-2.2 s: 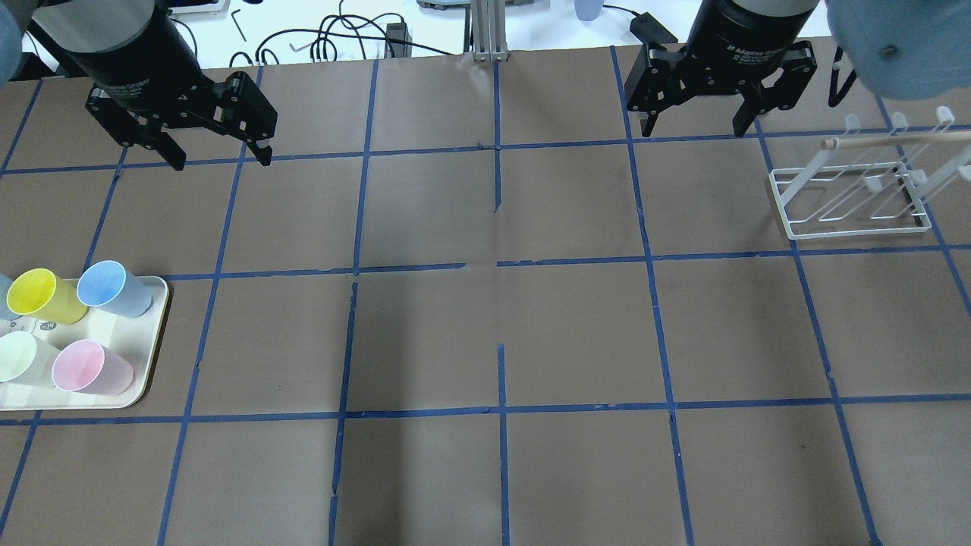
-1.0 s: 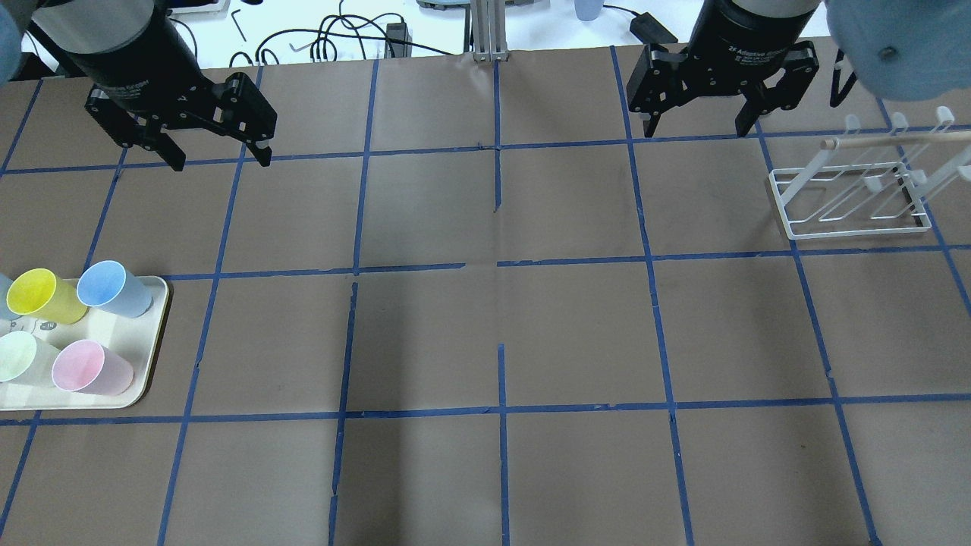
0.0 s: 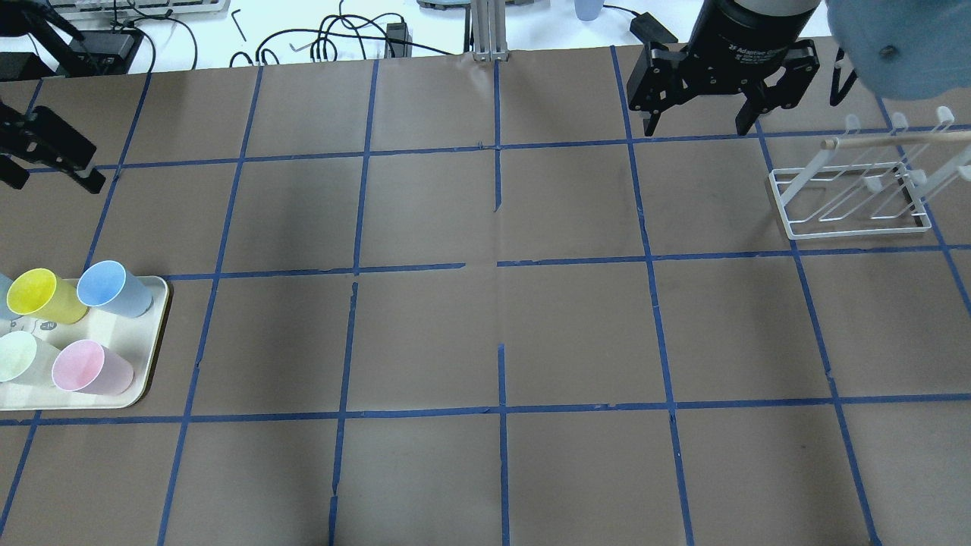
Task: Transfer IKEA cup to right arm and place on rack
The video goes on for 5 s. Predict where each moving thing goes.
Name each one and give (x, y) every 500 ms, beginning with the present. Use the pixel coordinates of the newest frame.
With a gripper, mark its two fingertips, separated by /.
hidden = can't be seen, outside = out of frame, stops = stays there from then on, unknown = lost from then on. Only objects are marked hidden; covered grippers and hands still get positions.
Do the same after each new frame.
robot's left gripper: (21, 184)/(93, 188) outside outside outside outside outside outside outside outside outside outside

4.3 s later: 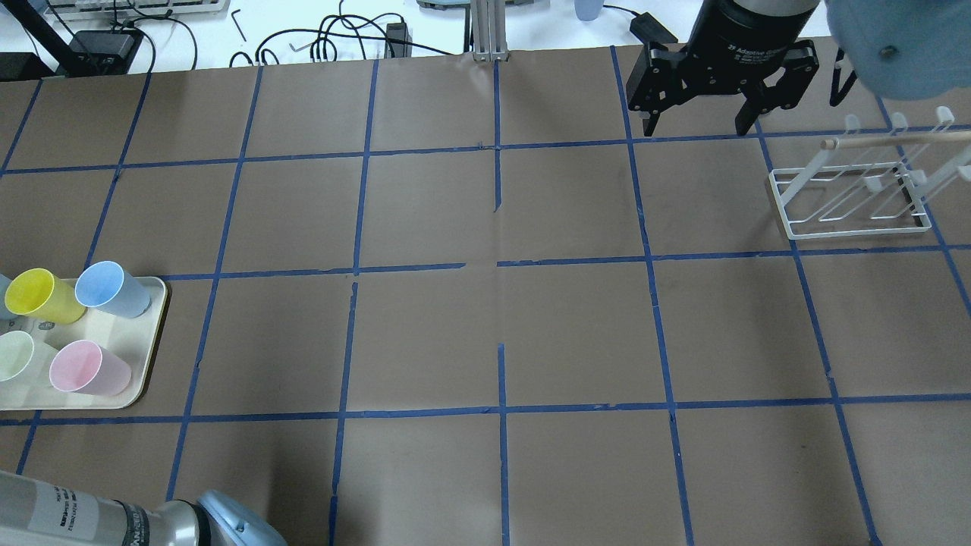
pale grey plastic cup: hidden hidden hidden (158, 152) (330, 124) (449, 99) (532, 84) (593, 92) (654, 100) stops
robot's left gripper: outside outside outside (137, 155)/(138, 155) (315, 141)/(315, 139) (440, 129)/(440, 127) (529, 103)/(529, 101) (603, 116)/(603, 114) (639, 133)/(639, 131) stops
robot's right gripper: (650, 130)/(734, 131) (650, 130)/(734, 131) (650, 130)/(734, 131) (657, 127)/(741, 129) (708, 117)/(788, 139) (770, 105)/(836, 155) (796, 72)/(832, 157) (761, 31)/(782, 136) (706, 21)/(726, 133) (683, 32)/(706, 143) (679, 38)/(704, 149)

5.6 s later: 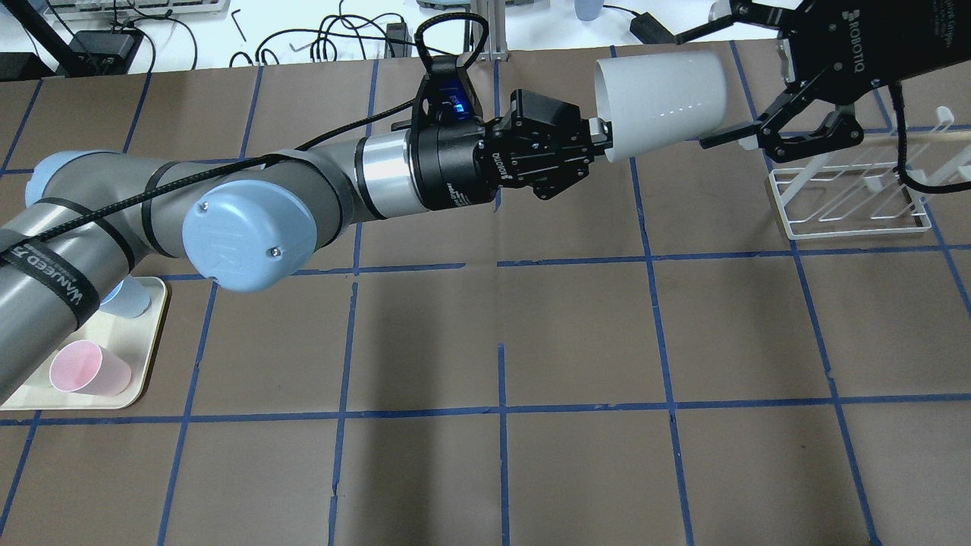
pale grey plastic cup: (660, 102) (659, 100) (666, 97) (684, 98) (753, 127) (837, 151) (895, 134) (902, 146) (885, 160) (881, 167) (872, 175)
robot's left gripper: (643, 134)/(643, 132) (642, 137)/(642, 126) (629, 149)/(629, 105) (572, 160)/(574, 118) (460, 193)/(469, 160) (344, 236)/(370, 219) (260, 226)/(309, 223) (230, 189)/(295, 193) (228, 179)/(301, 182) (211, 175)/(286, 175) (195, 177)/(271, 174)
robot's right gripper: (676, 42)/(698, 144) (671, 57)/(689, 134) (674, 56)/(691, 132) (690, 50)/(709, 125) (746, 85)/(780, 143) (831, 121)/(884, 149) (882, 104)/(941, 115) (884, 125)/(941, 125) (871, 143)/(923, 140) (868, 148)/(918, 146) (856, 160)/(904, 158)

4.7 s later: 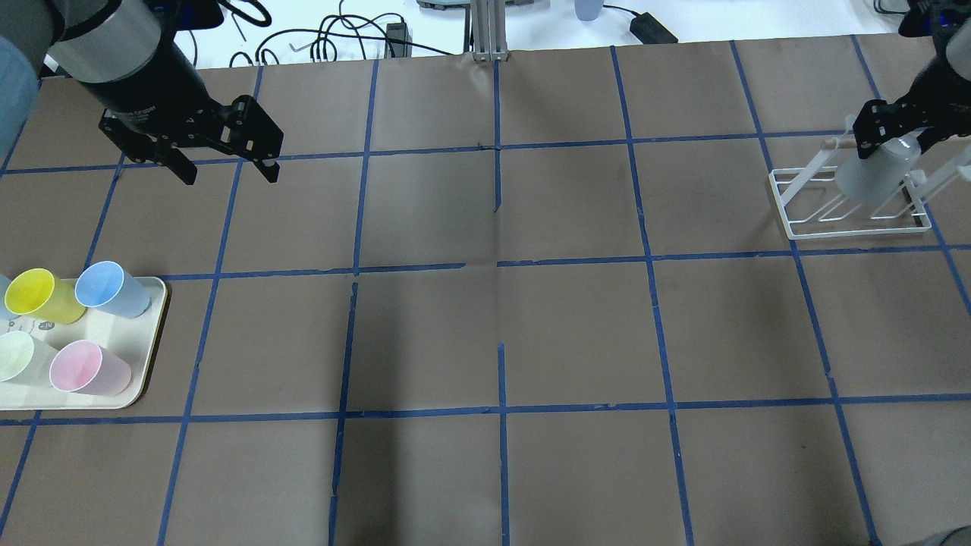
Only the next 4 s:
pale grey plastic cup: (877, 170) (867, 179) (858, 189) (849, 196) stops
robot's right gripper: (864, 152)/(913, 150) (853, 163)/(900, 161) (847, 159)/(915, 156) (871, 143)/(946, 140) (900, 150)/outside (815, 140)/(906, 134) (688, 141)/(773, 142) (663, 129)/(747, 129) (679, 121)/(765, 118)

